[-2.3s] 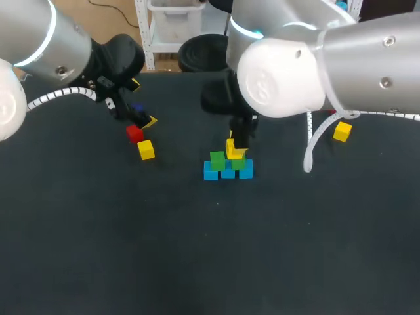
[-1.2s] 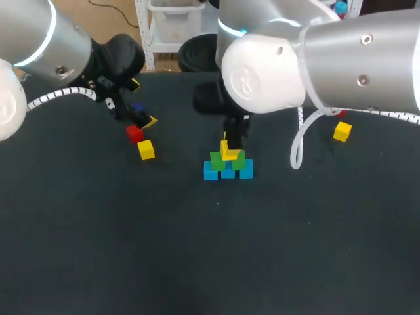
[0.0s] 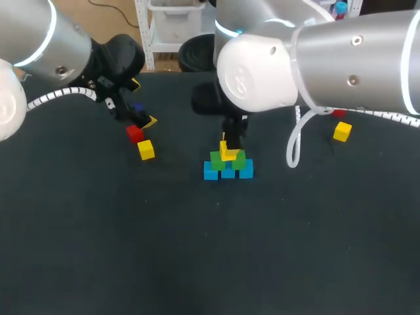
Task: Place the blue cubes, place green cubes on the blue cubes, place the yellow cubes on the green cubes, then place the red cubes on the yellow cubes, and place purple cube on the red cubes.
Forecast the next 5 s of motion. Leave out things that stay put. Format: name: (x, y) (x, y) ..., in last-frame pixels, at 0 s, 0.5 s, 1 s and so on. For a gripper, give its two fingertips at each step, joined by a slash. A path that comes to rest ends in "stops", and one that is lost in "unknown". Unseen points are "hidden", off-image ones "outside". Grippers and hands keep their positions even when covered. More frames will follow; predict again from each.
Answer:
robot's right gripper: (231, 154)/(228, 145) (232, 162)/(226, 137) (231, 160)/(226, 135) (229, 155)/(226, 141) (229, 155)/(226, 142) (229, 156)/(227, 141) (228, 157)/(226, 131) (248, 144)/(252, 117) (289, 143)/(296, 116) (315, 147)/(321, 118) (338, 149)/(347, 122)

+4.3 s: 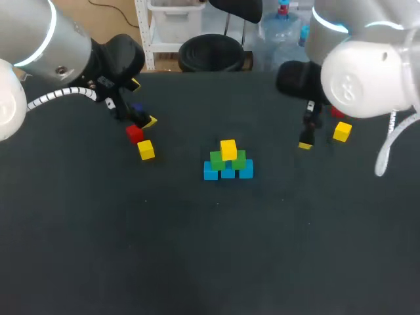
yellow cube: (342, 132) (342, 132) (342, 132) (342, 132) (342, 132) (333, 129) (323, 126) (304, 123) (284, 123) (270, 127) (258, 133)
robot's right gripper: (305, 146)/(312, 118) (327, 149)/(333, 120) (343, 149)/(354, 123) (343, 143)/(355, 118) (340, 140)/(351, 119) (343, 134)/(347, 126) (328, 130)/(331, 121) (306, 125)/(307, 115) (285, 125)/(285, 114) (270, 131)/(270, 120) (259, 136)/(258, 125)

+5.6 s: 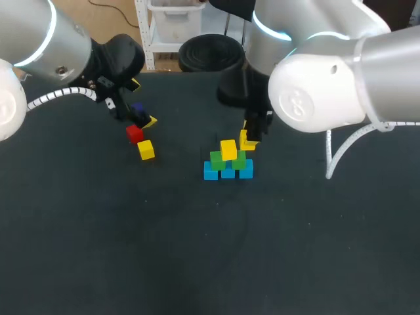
yellow cube: (248, 140) (245, 144) (245, 146) (243, 146) stops
robot's right gripper: (250, 143)/(249, 132) (247, 147)/(246, 136) (247, 149)/(245, 138) (246, 149)/(244, 139) (245, 151)/(243, 141) (245, 151)/(243, 141) (247, 159)/(243, 135) (255, 140)/(256, 112) (278, 134)/(284, 104) (298, 130)/(311, 98) (316, 129)/(331, 97)

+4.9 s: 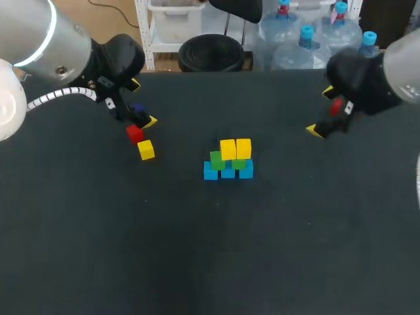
robot's left gripper: (136, 88)/(151, 121) (136, 88)/(150, 121) (136, 88)/(150, 121) (133, 106)/(143, 138) (143, 120)/(151, 148) (140, 131)/(149, 157) (141, 138)/(150, 163) (143, 139)/(152, 164) (143, 140)/(151, 165) (144, 148)/(149, 162) (145, 151)/(148, 159)
robot's right gripper: (313, 129)/(328, 97) (325, 127)/(342, 94) stops

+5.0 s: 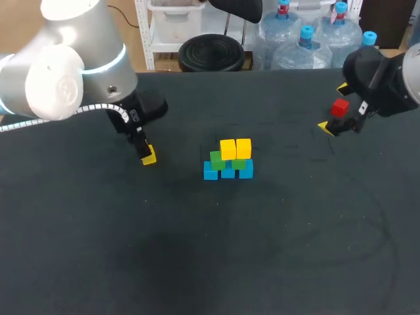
yellow cube: (148, 155) (154, 148) (163, 133) (180, 131) (194, 138) (200, 145) (206, 149) (209, 150) (211, 151) stops
robot's left gripper: (145, 151)/(148, 159) (151, 144)/(153, 153) (162, 128)/(162, 138) (179, 126)/(179, 136) (194, 129)/(195, 140) (199, 140)/(199, 150) (206, 144)/(206, 154) (209, 145)/(209, 155) (210, 146)/(210, 156) stops

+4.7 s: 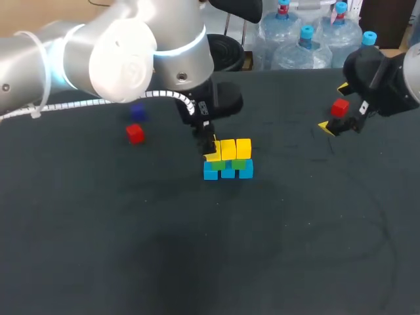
robot's left gripper: (212, 146)/(213, 156) (213, 147)/(213, 156) (213, 145)/(213, 158) (211, 129)/(213, 158) (183, 115)/(187, 144) (152, 111)/(163, 139) (132, 117)/(144, 144) (129, 124)/(142, 149) (128, 121)/(140, 146) (127, 120)/(139, 143) (127, 122)/(138, 143)

